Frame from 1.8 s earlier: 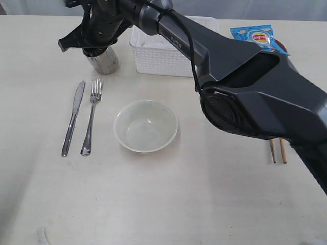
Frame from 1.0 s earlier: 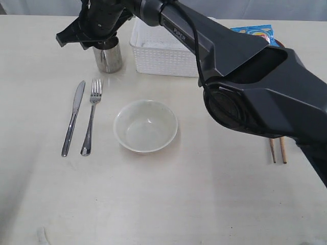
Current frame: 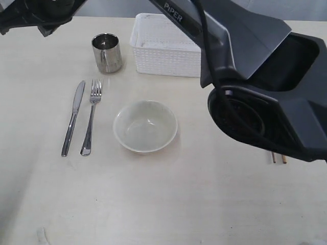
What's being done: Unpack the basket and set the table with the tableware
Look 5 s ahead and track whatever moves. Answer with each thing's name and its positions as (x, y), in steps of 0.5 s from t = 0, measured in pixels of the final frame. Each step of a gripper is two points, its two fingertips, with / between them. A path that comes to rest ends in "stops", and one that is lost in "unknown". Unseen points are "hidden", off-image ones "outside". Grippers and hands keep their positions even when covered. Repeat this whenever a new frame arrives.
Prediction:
robot's right gripper: (42, 30)/(42, 30) (20, 16)/(20, 16) (20, 12)/(20, 12) (91, 49)/(91, 49) (76, 11)/(76, 11) (109, 3)/(109, 3) (191, 59)/(191, 59) (238, 95)/(238, 95) (277, 113)/(277, 113) (279, 127)/(279, 127) (278, 126)/(278, 126)

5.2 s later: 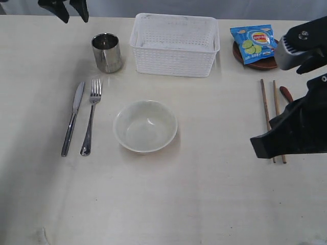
steel cup: (107, 53) (107, 53) (107, 53) (107, 53) (107, 53) (103, 53) (98, 52) (93, 51) (93, 51) (94, 52) (92, 54)
robot's left gripper: (76, 23)/(95, 22) (88, 44)/(106, 42) (95, 45)/(108, 44) (96, 44)/(108, 43) (95, 46)/(107, 45) (100, 51)/(102, 51) (92, 51)/(94, 51) (86, 47)/(87, 47) (85, 47)/(87, 47) (86, 45)/(88, 46) (85, 48)/(87, 49)

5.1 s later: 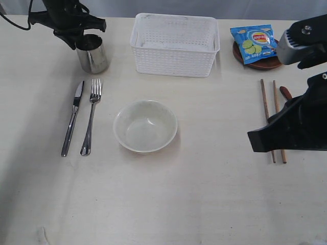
dark red wooden spoon: (300, 118) (300, 118) (300, 118) (300, 118) (300, 118) (300, 118) (300, 118) (299, 118) (268, 100) (192, 55) (149, 84)
robot's left gripper: (82, 48)/(89, 49) (76, 41)/(94, 43) outside outside outside outside outside outside outside outside outside
robot's right gripper: (276, 124)/(276, 124) (276, 124)/(276, 124) (296, 91)/(296, 91) outside (322, 3)/(322, 3) (313, 69)/(313, 69) (286, 93)/(304, 93) (282, 112)/(299, 111) (285, 96)/(291, 96) (176, 45)/(182, 43) (129, 76)/(134, 73)

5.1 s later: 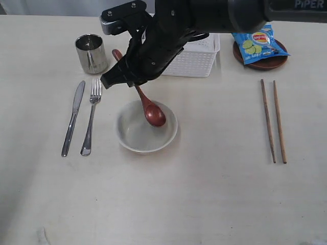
dark red wooden spoon: (140, 90) (138, 102) (138, 114) stops
wooden chopstick: (268, 121) (268, 121) (268, 121) (268, 121) (268, 121) (262, 111) (256, 101) (213, 88) (156, 93) (155, 117) (155, 120)
robot's right gripper: (129, 82)/(134, 79) (127, 94)/(132, 92) (122, 99)/(140, 92) (215, 27)/(237, 25) (253, 101)/(274, 103) (250, 117)/(270, 118) (258, 117)/(261, 117) (216, 73)/(219, 72) (145, 99)/(146, 96) (151, 118)/(152, 115) (147, 119)/(154, 104)

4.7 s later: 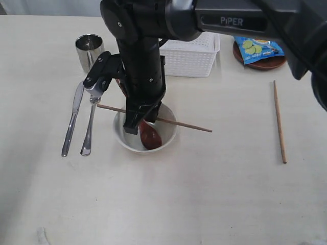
wooden chopstick: (279, 122) (279, 122) (279, 122) (279, 122) (279, 122) (263, 113) (194, 63) (136, 93) (147, 120) (150, 127) (149, 126)
robot's right gripper: (150, 120)/(151, 116) (144, 90)/(152, 74) (250, 31)/(269, 24) (273, 101)/(291, 100) (269, 118)/(282, 117) (273, 116)/(276, 116) (202, 47)/(204, 45) (132, 99)/(133, 96) (139, 124)/(141, 121) (141, 127)/(143, 124) (141, 127)/(142, 124)

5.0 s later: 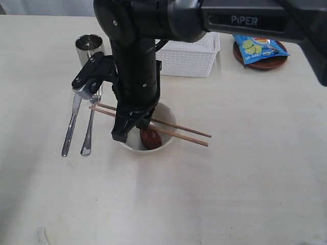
wooden chopstick: (149, 126) (149, 122) (151, 125) (152, 126) (152, 126) (152, 126) (154, 122) stops
white plastic basket: (175, 45) (175, 45) (175, 45) (175, 45) (175, 45) (175, 45) (175, 45) (175, 45) (175, 45) (176, 44) (181, 40)
robot's right gripper: (141, 127)/(142, 124) (142, 122)/(143, 119) (143, 125)/(149, 111) (134, 113)/(140, 102) (130, 132)/(130, 132) (132, 131)/(132, 131) (137, 126)/(137, 126) (130, 101)/(130, 101) (202, 37)/(206, 33) (169, 47)/(179, 29) (176, 61)/(177, 58)

